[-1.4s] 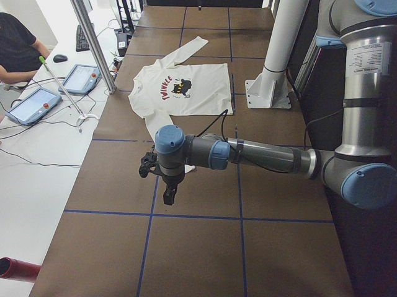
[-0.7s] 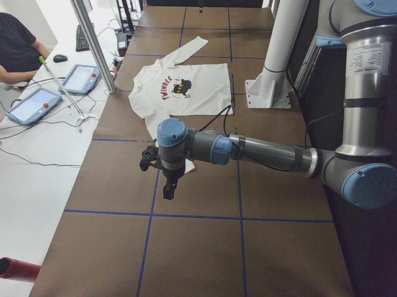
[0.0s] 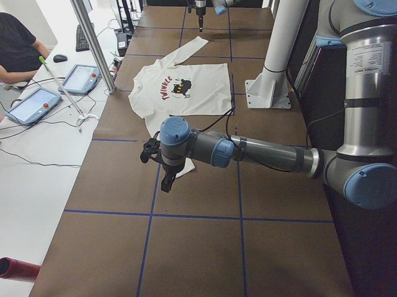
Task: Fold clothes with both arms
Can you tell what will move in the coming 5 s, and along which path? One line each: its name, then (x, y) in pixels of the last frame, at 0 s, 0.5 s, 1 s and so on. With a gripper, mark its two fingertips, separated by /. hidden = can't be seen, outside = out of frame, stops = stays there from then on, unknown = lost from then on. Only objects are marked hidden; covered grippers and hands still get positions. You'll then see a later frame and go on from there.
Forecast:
robot's left gripper: (169, 189)/(178, 169) (169, 188)/(178, 169) (169, 188)/(178, 169) (169, 188)/(178, 168) (169, 188)/(178, 168) (169, 187)/(178, 167) (168, 185)/(178, 166) (168, 185)/(178, 166) (169, 179)/(178, 160) (172, 175)/(178, 156) (172, 176)/(174, 159)
robot's right gripper: (201, 32)/(201, 28) (199, 36)/(200, 32) (199, 38)/(200, 34) (199, 39)/(200, 36) (199, 37)/(199, 37) (192, 38)/(192, 38) (176, 55)/(177, 55) (174, 92)/(174, 92) (175, 107)/(176, 106) (170, 81)/(176, 77) (174, 46)/(179, 43)

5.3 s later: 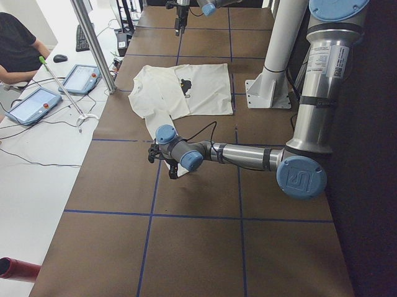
robot's left gripper: (176, 177)/(179, 162) (179, 180)/(181, 167) (178, 177)/(180, 171) (178, 178)/(179, 171) (177, 178)/(178, 172) (177, 173)/(177, 172) (172, 138)/(172, 138) (174, 88)/(174, 88) (173, 62)/(173, 62) (172, 58)/(172, 58) (174, 57)/(174, 57)
robot's right gripper: (177, 37)/(182, 34) (179, 35)/(184, 32) (179, 35)/(184, 32) (179, 34)/(184, 32) (179, 34)/(184, 31) (180, 34)/(184, 31) (179, 27)/(183, 24) (183, 16)/(185, 13) (188, 14)/(191, 10) stops

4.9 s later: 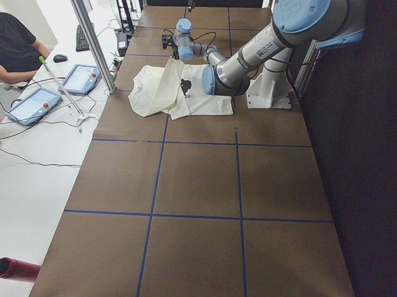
robot's left gripper: (174, 57)/(174, 57) (176, 54)/(176, 54) (179, 51)/(178, 40) (179, 59)/(177, 48) (179, 72)/(179, 61) (177, 80)/(178, 68) (177, 83)/(177, 72) (177, 84)/(177, 73) (177, 85)/(177, 74) (177, 86)/(178, 74) (192, 94)/(190, 81)
robot's right gripper: (190, 12)/(192, 9) (190, 12)/(193, 9) (189, 12)/(192, 8) (194, 24)/(197, 21) (205, 49)/(210, 46) (219, 63)/(224, 60) (223, 65)/(228, 61) (224, 65)/(227, 63) (225, 66)/(227, 63) (226, 66)/(226, 65) (229, 63)/(229, 63)

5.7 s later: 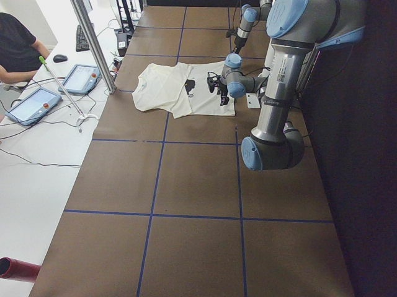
cream long-sleeve shirt: (185, 88) (185, 88) (185, 88) (185, 88) (185, 88) (185, 88) (188, 87) (186, 86) (184, 86) (180, 87) (175, 87)
robot's left gripper: (221, 105)/(218, 95) (228, 111)/(223, 102) (235, 114)/(231, 107) (238, 115)/(234, 109) (238, 116)/(235, 112) (236, 114)/(236, 114) (241, 107)/(240, 107) (246, 93)/(246, 93) (216, 90)/(216, 89) (187, 94)/(186, 94) (169, 102)/(169, 102)
robot's right gripper: (232, 62)/(232, 61) (233, 62)/(233, 62) (233, 62)/(233, 62) (233, 62)/(233, 62) (233, 62)/(233, 62) (233, 62)/(233, 62) (235, 60)/(235, 60) (237, 53)/(237, 53) (216, 56)/(216, 55) (187, 57)/(187, 57) (171, 56)/(171, 56)

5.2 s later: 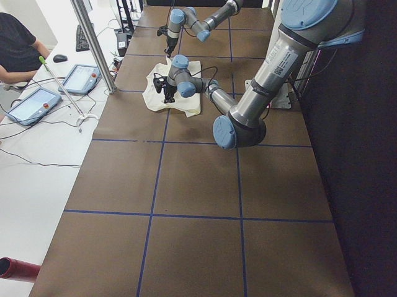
cream long-sleeve shirt: (173, 87) (172, 87) (172, 87) (171, 87) (171, 87) (171, 87) (171, 87) (171, 87) (177, 85) (187, 82) (197, 79)
robot's left gripper: (166, 103)/(166, 103) (160, 105)/(160, 105) (159, 107)/(159, 107) (159, 111)/(158, 107) (160, 115)/(159, 107) (161, 112)/(159, 104) (161, 112)/(159, 104) (161, 112)/(159, 104) (161, 113)/(160, 104) (163, 108)/(162, 100) (175, 103)/(173, 94)
robot's right gripper: (169, 58)/(169, 58) (165, 59)/(166, 59) (165, 60)/(165, 60) (165, 61)/(165, 61) (162, 61)/(165, 59) (183, 60)/(186, 57) (192, 62)/(196, 59) (194, 65)/(197, 62) (196, 64)/(196, 64) (218, 57)/(219, 57) (243, 57)/(243, 57)

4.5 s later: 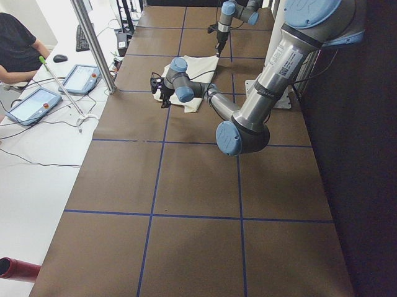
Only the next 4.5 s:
cream long-sleeve shirt: (187, 82) (197, 79) (206, 76) (206, 76) (206, 76) (205, 77) (199, 83) (194, 86) (190, 87) (185, 88)
robot's left gripper: (163, 108)/(161, 100) (175, 103)/(173, 94) (199, 98)/(195, 90) (206, 102)/(203, 94) (203, 104)/(201, 99) (199, 102)/(199, 102) (176, 103)/(176, 102) (149, 97)/(149, 96) (159, 92)/(158, 84) (164, 92)/(162, 83)
robot's right gripper: (218, 57)/(218, 57) (243, 57)/(243, 57) (223, 50)/(229, 47) (214, 47)/(221, 44) (214, 47)/(221, 44) (214, 48)/(221, 44) (214, 48)/(220, 45) (212, 49)/(219, 47) (208, 62)/(215, 59) (211, 75)/(218, 71)

